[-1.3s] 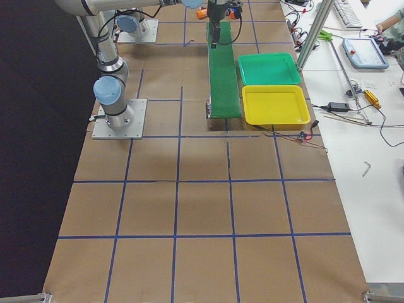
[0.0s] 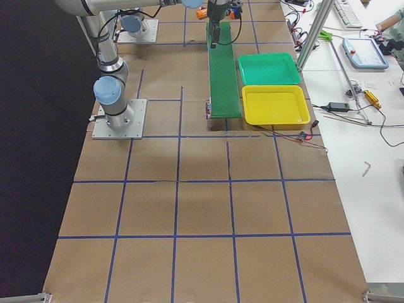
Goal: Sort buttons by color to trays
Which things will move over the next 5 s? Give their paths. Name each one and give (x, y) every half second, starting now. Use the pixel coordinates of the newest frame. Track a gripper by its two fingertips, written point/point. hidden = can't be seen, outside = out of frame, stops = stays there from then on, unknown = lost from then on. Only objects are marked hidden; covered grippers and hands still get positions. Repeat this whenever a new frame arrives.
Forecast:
robot's left gripper: outside outside outside (203, 3)/(205, 9) (202, 11)/(205, 18) (202, 15)/(204, 19) (205, 11)/(207, 15) (216, 7)/(215, 11) (220, 17)/(215, 19) (222, 26)/(215, 26) (222, 30)/(214, 30)
robot's right gripper: (211, 35)/(213, 48) (211, 35)/(213, 47) (210, 34)/(214, 46) (206, 35)/(217, 46) (202, 38)/(219, 45) (208, 45)/(227, 48) (206, 48)/(225, 51) (203, 47)/(222, 49) (204, 50)/(221, 50) (204, 53)/(221, 52) (203, 53)/(221, 53)

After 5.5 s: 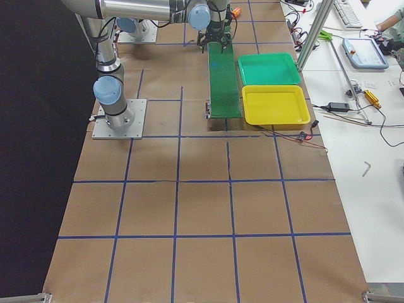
orange cylinder: hidden (218, 44) (218, 46) (218, 49) (219, 57) (220, 62) (220, 67) (221, 74) (221, 81) (222, 88) (222, 94)
robot's left gripper: (224, 29)/(211, 28) (225, 12)/(212, 13) outside/(210, 1) outside/(208, 2) (209, 2)/(207, 8) (205, 7)/(204, 13) (204, 10)/(203, 12) (209, 5)/(208, 7) (216, 5)/(213, 7) (219, 17)/(215, 17) (218, 27)/(214, 27)
robot's right gripper: (203, 53)/(221, 53) (204, 53)/(221, 53) (204, 52)/(221, 52) (206, 47)/(223, 46) stops

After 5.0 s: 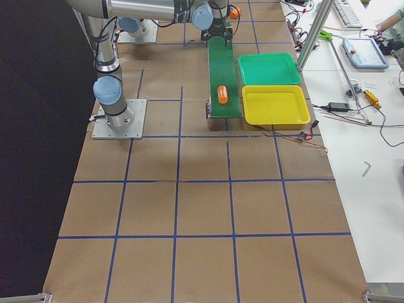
orange cylinder: (222, 95) (223, 102) (224, 110) (223, 129) (223, 142) stops
yellow push button: hidden hidden (220, 39) (220, 43) (220, 48) (221, 52) (221, 58) (222, 64) (225, 70) (237, 76) (248, 83)
yellow push button: hidden hidden hidden hidden hidden hidden hidden hidden (218, 10) (219, 17) (219, 25)
robot's left gripper: (219, 27)/(214, 27) (222, 30)/(216, 30) (227, 14)/(214, 15) (224, 6)/(211, 6) (224, 11)/(213, 8) (224, 15)/(213, 12) (221, 18)/(213, 15) (220, 15)/(215, 13) (220, 9)/(215, 9) (222, 15)/(216, 15) (221, 26)/(215, 26)
robot's right gripper: (207, 47)/(225, 46) (207, 46)/(225, 46) (208, 47)/(225, 46) (207, 48)/(224, 47) (208, 47)/(225, 47) (213, 49)/(229, 48) (215, 55)/(230, 55) (214, 65)/(229, 65) (216, 74)/(228, 74) (223, 78)/(229, 78) (238, 80)/(244, 79)

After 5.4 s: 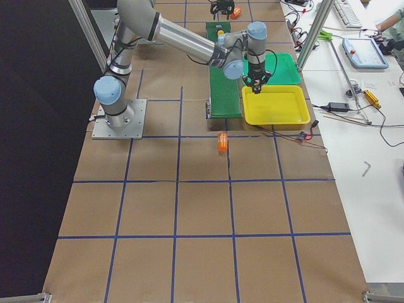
yellow push button: (256, 87) (258, 94) (260, 102) stops
yellow push button: (220, 31) hidden hidden hidden (222, 53) (222, 56) (222, 61) (223, 65) (229, 71) (235, 77) (249, 83)
robot's left gripper: (225, 22)/(214, 22) (233, 9)/(220, 8) (237, 10)/(226, 7) (239, 14)/(228, 11) (239, 17)/(229, 13) (236, 15)/(230, 14) (232, 10)/(226, 9) (225, 16)/(218, 16) (220, 26)/(213, 25) (222, 26)/(213, 25) (226, 9)/(214, 11)
robot's right gripper: (253, 89)/(259, 88) (257, 101)/(268, 99) (248, 87)/(266, 86) (228, 61)/(246, 60) (220, 51)/(236, 51) (215, 48)/(231, 47) (213, 55)/(227, 53) (215, 67)/(230, 66) (221, 73)/(229, 72) (226, 78)/(233, 77) (246, 83)/(253, 81)

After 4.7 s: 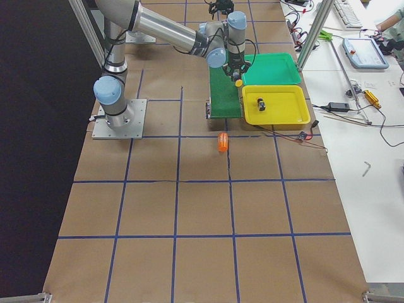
orange cylinder: hidden (218, 36) (218, 39) (218, 45) (219, 50) (220, 56) (220, 62) (221, 67) (221, 72) (222, 79) (222, 86)
yellow push button: (237, 80) (257, 86) (267, 94) (273, 102) stops
robot's left gripper: (225, 20)/(213, 20) (225, 3)/(214, 6) (223, 0)/(217, 7) (224, 4)/(222, 11) (226, 9)/(224, 15) (225, 10)/(223, 17) (225, 14)/(223, 18) (226, 11)/(225, 14) (227, 6)/(224, 9) (228, 13)/(223, 15) (222, 26)/(216, 26)
robot's right gripper: (232, 80)/(239, 79) (256, 87)/(263, 86) (270, 98)/(278, 96) (269, 91)/(284, 88) (245, 75)/(262, 76) (220, 58)/(237, 60) (208, 45)/(225, 48) stops

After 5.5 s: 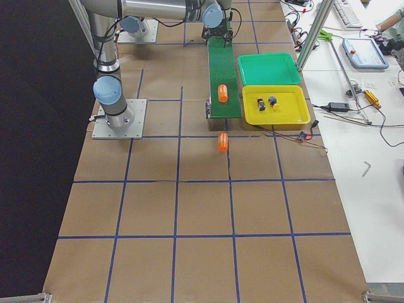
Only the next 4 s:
orange cylinder: (223, 93) (223, 102) (224, 109) (230, 123) (236, 137) (246, 135) stops
green push button: hidden (220, 40) (221, 45) (221, 49) (221, 53) (221, 58) (226, 63) (230, 65) (234, 66)
robot's left gripper: (224, 26)/(213, 26) (227, 10)/(215, 13) outside/(218, 5) (223, 3)/(220, 10) (223, 8)/(221, 13) (224, 8)/(222, 11) (225, 5)/(222, 8) (229, 12)/(223, 14) (223, 26)/(217, 26)
robot's right gripper: (207, 45)/(223, 47) (209, 46)/(225, 48) (214, 50)/(230, 50) (217, 50)/(232, 49) (217, 51)/(232, 50) (217, 55)/(231, 54) (220, 68)/(230, 68) (225, 72)/(230, 71) (229, 72)/(235, 71)

